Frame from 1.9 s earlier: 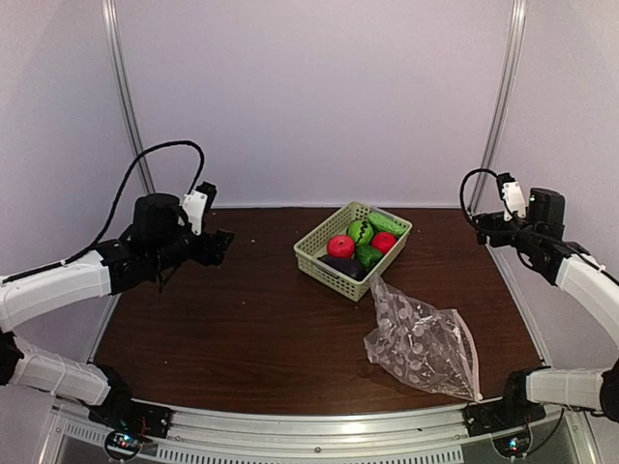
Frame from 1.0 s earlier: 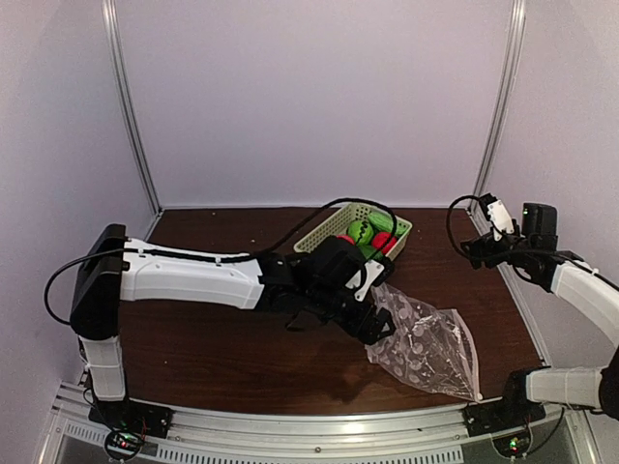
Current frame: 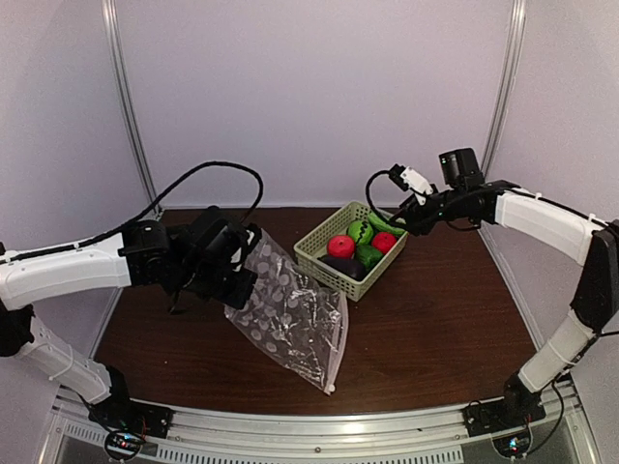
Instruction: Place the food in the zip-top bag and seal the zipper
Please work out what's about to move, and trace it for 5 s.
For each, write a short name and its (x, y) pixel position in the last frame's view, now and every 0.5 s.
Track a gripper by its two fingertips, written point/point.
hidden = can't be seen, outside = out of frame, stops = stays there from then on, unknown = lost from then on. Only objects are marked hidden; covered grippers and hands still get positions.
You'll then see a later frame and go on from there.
clear zip-top bag: (290, 311) (265, 308) (261, 307) (261, 307) (261, 307) (261, 307) (257, 307) (250, 299) (281, 275) (300, 269) (306, 268)
pale green plastic basket: (353, 250) (353, 250) (353, 250) (355, 253) (415, 272) (437, 285) stops
red toy apple: (340, 247) (340, 247) (340, 247) (337, 250) (399, 267) (415, 283) stops
small striped toy watermelon: (360, 232) (360, 232) (358, 232) (354, 230) (412, 249) (427, 262) stops
light green bitter gourd: (386, 224) (386, 224) hidden (370, 220) (432, 239) (447, 249) stops
red toy tomato: (384, 243) (384, 243) (383, 243) (378, 242) (435, 260) (455, 273) stops
green bell pepper: (368, 257) (368, 257) (368, 257) hidden hidden hidden hidden hidden (449, 295) stops
purple eggplant: (342, 267) (342, 267) (342, 267) (346, 269) (406, 290) (428, 306) stops
robot's left gripper: (250, 289)/(250, 289) (191, 265)/(224, 275) (184, 255)/(218, 261) (188, 251)/(221, 257) (273, 301)/(301, 314) (312, 300)/(338, 314) (300, 311)/(315, 323) (293, 306)/(293, 306) (311, 255)/(311, 255) (331, 250)/(331, 250) (326, 248)/(326, 248)
robot's right gripper: (390, 222)/(401, 209) (338, 266)/(343, 256) (332, 277)/(336, 269) (346, 277)/(347, 275) (415, 301)/(416, 298) (441, 324)/(445, 308) (440, 317)/(445, 300) (430, 307)/(435, 292) (362, 254)/(371, 243) (330, 236)/(341, 235) (333, 241)/(345, 241)

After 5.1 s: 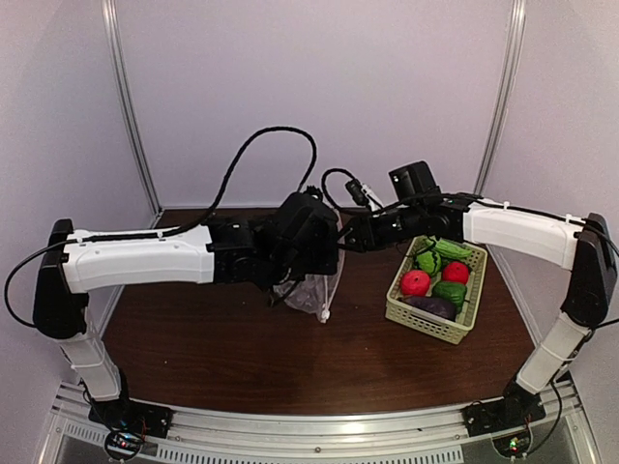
clear zip-top bag: (308, 268) (318, 263) (327, 260) (328, 259) (332, 262) (333, 264) (333, 264) (338, 263) (344, 261) (342, 258) (339, 259)
red toy apple: (415, 283) (415, 283) (415, 283) (415, 283) (415, 283) (414, 284) (415, 272) (403, 242) (372, 240) (368, 250) (355, 261)
robot's left gripper: (326, 247)/(326, 247) (308, 229)/(308, 229) (315, 246)/(315, 246) (324, 244)/(324, 244) (328, 253)/(328, 253) (327, 255)/(327, 255) (328, 255)/(328, 255) (340, 252)/(340, 252) (351, 244)/(351, 244) (353, 233)/(353, 233) (351, 233)/(351, 233)
robot's right gripper: (331, 244)/(342, 244) (364, 235)/(364, 235) (357, 236)/(368, 234) (417, 245)/(429, 236) (417, 279)/(434, 265) (407, 289)/(424, 274) (409, 286)/(424, 274) (403, 239)/(412, 223) (373, 247)/(377, 231) (370, 250)/(380, 235) (361, 245)/(374, 227)

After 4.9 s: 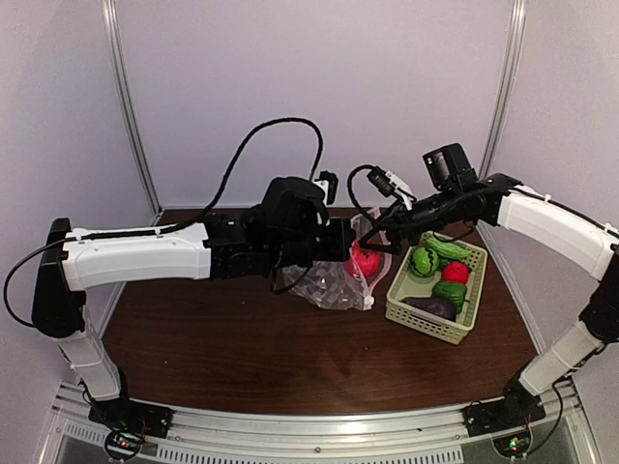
clear zip-top bag: (342, 261) (328, 251) (329, 255) (327, 256) (327, 257) (328, 258) (330, 258) (331, 261) (333, 257) (335, 263) (322, 240)
red toy apple: (362, 260) (335, 266) (313, 277) (305, 279) (304, 279) (304, 280) (304, 277) (306, 276) (312, 280) (308, 292) (297, 280)
small striped toy watermelon: (424, 263) (424, 263) (424, 263) (424, 263) (424, 263) (425, 260) (431, 238) (378, 230) (363, 242) (339, 275) (319, 263)
robot's left gripper: (353, 234)/(353, 234) (320, 229)/(320, 229) (332, 234)/(332, 234) (327, 239)/(327, 239) (328, 241)/(328, 241) (329, 242)/(329, 242) (333, 243)/(333, 243) (342, 241)/(342, 241) (342, 234)/(342, 234) (345, 233)/(345, 233) (321, 213)/(321, 213)
robot's right gripper: (360, 244)/(373, 227) (415, 194)/(425, 180) (428, 251)/(444, 237) (429, 269)/(450, 253) (421, 267)/(442, 256) (418, 260)/(434, 253) (430, 236)/(445, 226) (385, 232)/(388, 216) (367, 243)/(371, 229) (361, 238)/(373, 220) (401, 197)/(412, 180)

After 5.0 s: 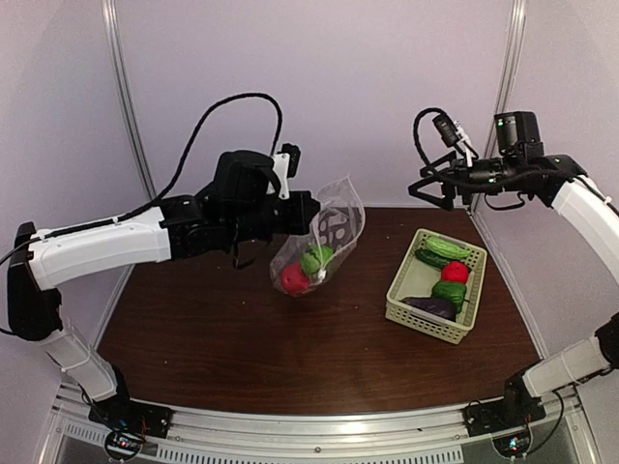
clear zip-top bag: (320, 238) (333, 254) (332, 255) (332, 256) (332, 257) (332, 257) (337, 256) (352, 259) (347, 250) (336, 246) (334, 253)
red toy apple: (296, 278) (302, 277) (302, 277) (302, 277) (302, 277) (302, 277) (304, 276) (322, 291) (313, 291) (299, 266) (300, 264)
small striped toy watermelon: (317, 261) (333, 268) (332, 268) (332, 269) (333, 270) (333, 269) (334, 268) (349, 271) (340, 269) (324, 251) (328, 256)
light green bitter gourd: (447, 249) (447, 249) (446, 249) (443, 248) (442, 244) (438, 221) (387, 199) (364, 210) (336, 283) (313, 268) (312, 273)
robot's left gripper: (318, 207)/(318, 207) (331, 231)/(331, 231) (331, 233)/(331, 233) (330, 236)/(330, 236) (331, 237)/(331, 237) (332, 237)/(332, 237) (341, 233)/(341, 233) (354, 214)/(354, 214) (337, 202)/(337, 202) (338, 218)/(338, 218) (337, 231)/(337, 231)
robot's right gripper: (408, 192)/(419, 175) (435, 238)/(450, 228) (446, 250)/(454, 237) (445, 258)/(453, 245) (443, 256)/(448, 247) (448, 227)/(455, 218) (395, 208)/(397, 202) (375, 209)/(375, 202) (380, 201)/(382, 187) (433, 198)/(442, 190) (451, 268)/(469, 251)

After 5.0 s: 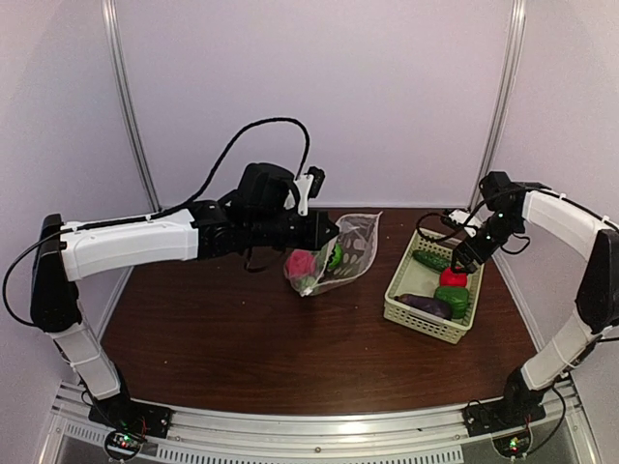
red toy apple: (300, 264) (300, 264) (300, 264) (300, 264) (300, 264) (302, 268) (306, 281) stops
light green bitter gourd: (312, 274) (312, 274) (312, 274) (312, 274) (313, 273) (317, 273) (322, 284) (321, 287) (327, 291) stops
red toy tomato: (453, 277) (453, 277) (453, 278) (441, 266) (411, 234) (366, 233) (339, 275) (336, 280) (339, 282) stops
robot's left gripper: (337, 231)/(337, 231) (337, 231)/(337, 231) (337, 231)/(337, 231) (337, 232)/(337, 232) (336, 229)/(336, 229) (344, 222)/(344, 222) (338, 213)/(338, 213) (330, 203)/(330, 203) (322, 218)/(322, 218) stops
robot's right gripper: (452, 270)/(470, 253) (448, 280)/(466, 265) (443, 281)/(462, 269) (446, 276)/(462, 266) (409, 237)/(419, 222) (372, 235)/(376, 218) (382, 195)/(391, 174) (436, 220)/(449, 211) (450, 261)/(462, 249) (443, 268)/(452, 256) (437, 271)/(446, 260)

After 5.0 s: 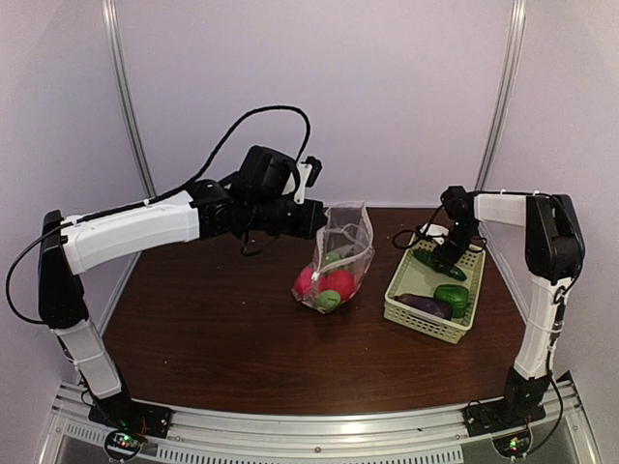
clear zip-top bag: (336, 259) (336, 260) (336, 258) (339, 253) (342, 257) (345, 257) (325, 244) (327, 240) (330, 255) stops
red toy apple: (309, 282) (309, 282) (308, 282) (307, 283) (310, 286) (319, 295) (283, 283) (296, 270) stops
small striped toy watermelon: (335, 265) (335, 266) (334, 265) (331, 264) (332, 265) (339, 267) (304, 256) (321, 246) (329, 252) stops
light green bitter gourd: (329, 293) (329, 294) (328, 292) (328, 289) (329, 289) (341, 291) (309, 285) (315, 276) (316, 282) stops
red toy tomato: (339, 284) (339, 285) (339, 283) (339, 280) (341, 280) (350, 280) (312, 274) (314, 266) (320, 268) stops
dark green cucumber: (439, 264) (441, 254) (431, 216) (385, 179) (364, 178) (356, 195) (337, 260) (334, 251) (341, 264) stops
robot's left gripper: (325, 221)/(325, 221) (323, 224)/(323, 224) (326, 220)/(326, 220) (336, 209)/(336, 209) (342, 206)/(342, 206) (337, 187)/(337, 187) (324, 187)/(324, 187) (325, 205)/(325, 205) (332, 225)/(332, 225) stops
robot's right gripper: (438, 270)/(446, 260) (442, 261)/(449, 254) (439, 221)/(446, 214) (389, 189)/(390, 178) (364, 185)/(364, 176) (360, 202)/(361, 193) (363, 202)/(364, 185) (416, 205)/(425, 193) (447, 275)/(455, 255) (457, 300)/(463, 279) (454, 306)/(460, 288)

